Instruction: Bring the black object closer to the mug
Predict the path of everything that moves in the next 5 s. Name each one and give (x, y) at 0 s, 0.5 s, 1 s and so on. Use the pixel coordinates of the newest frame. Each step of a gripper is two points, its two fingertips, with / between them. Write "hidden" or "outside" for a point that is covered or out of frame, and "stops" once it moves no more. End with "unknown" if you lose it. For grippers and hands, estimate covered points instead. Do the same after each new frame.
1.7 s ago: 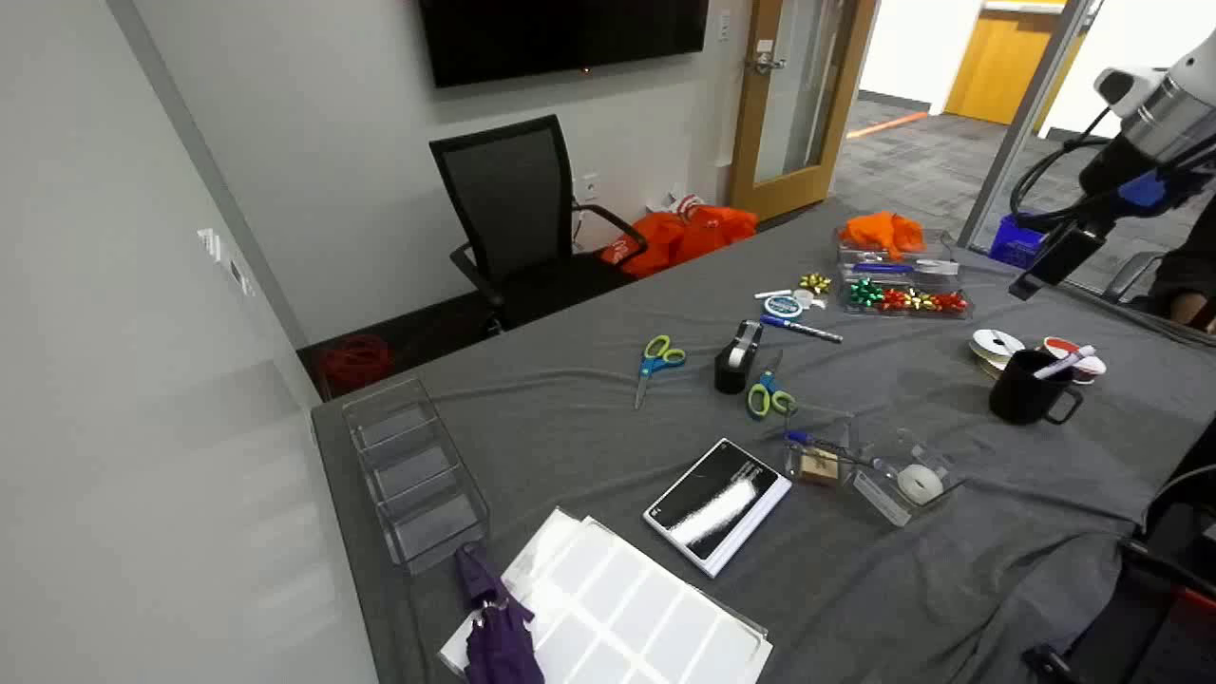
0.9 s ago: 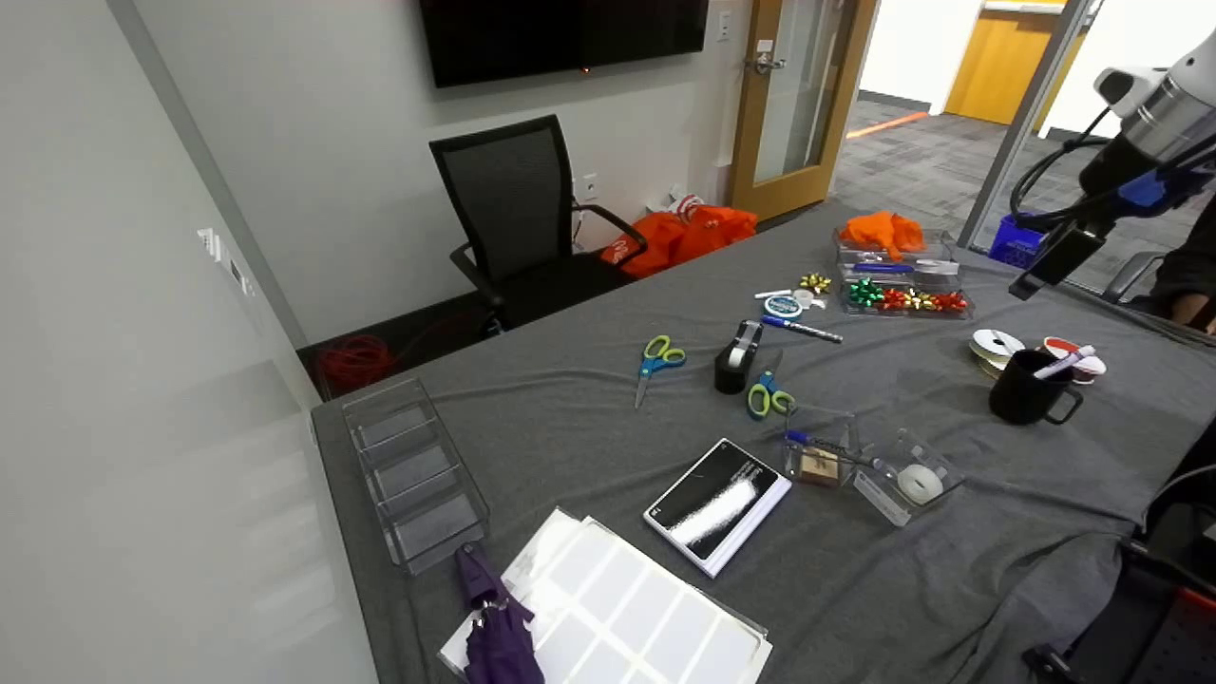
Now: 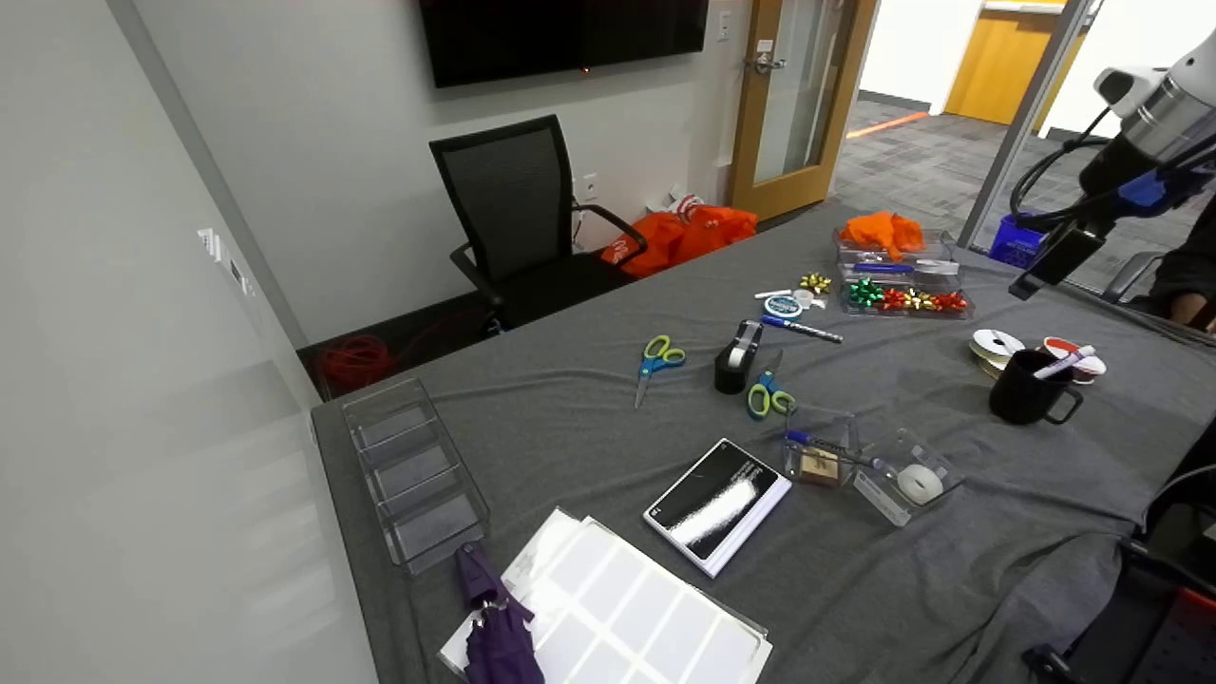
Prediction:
gripper: (1044, 247)/(1019, 288) (1044, 247)/(1019, 288) (1044, 247)/(1019, 288) (1044, 247)/(1019, 288) (1044, 247)/(1019, 288) (1044, 247)/(1019, 288) (1044, 247)/(1019, 288) (1016, 259)/(966, 281) (928, 262)/(866, 263) (865, 272)/(804, 259) (840, 272)/(784, 256)

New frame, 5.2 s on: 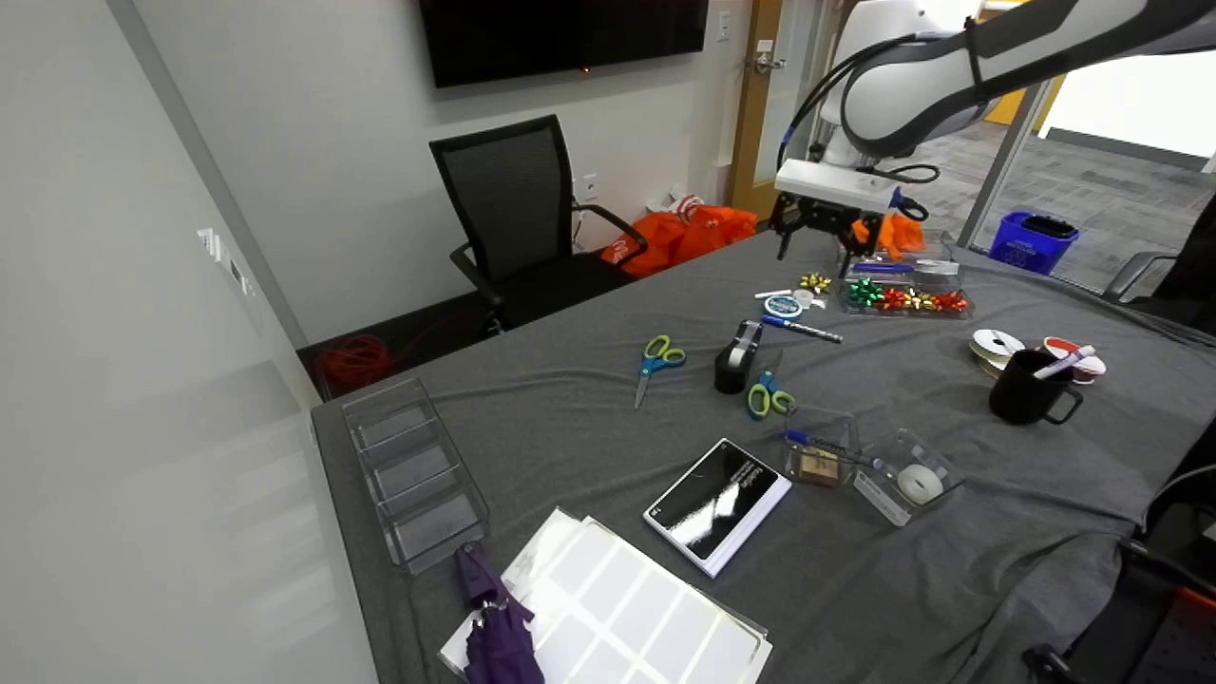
black tape dispenser: (737, 357) (737, 357) (737, 357) (737, 357) (737, 357) (737, 357) (737, 357) (736, 357) (736, 357) (747, 349) (786, 333)
gripper: (840, 271)/(784, 255) (808, 293)/(759, 273) (766, 323)/(723, 305) (765, 333)/(718, 324) (771, 321)/(723, 317) (768, 324)/(720, 318) (762, 344)/(714, 337) (757, 368)/(710, 362) (748, 375)/(717, 371) (752, 372)/(721, 369) (795, 344)/(763, 345)

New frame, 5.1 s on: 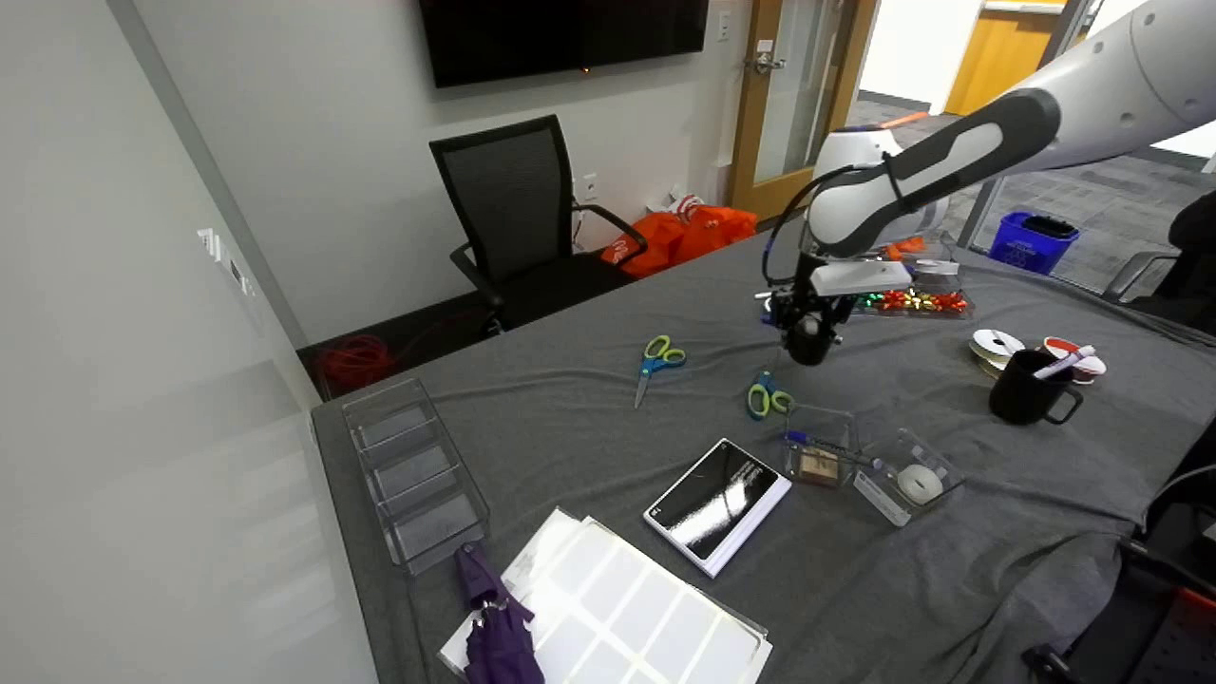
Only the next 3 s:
black tape dispenser: (802, 329) (882, 345) (918, 353) (954, 331) (921, 369) (910, 380) (910, 382)
gripper: (817, 341)/(786, 345) (897, 355)/(873, 365) (933, 361)/(913, 375) (972, 334)/(952, 349) (936, 377)/(914, 388) (929, 371)/(901, 381) (917, 365)/(882, 378)

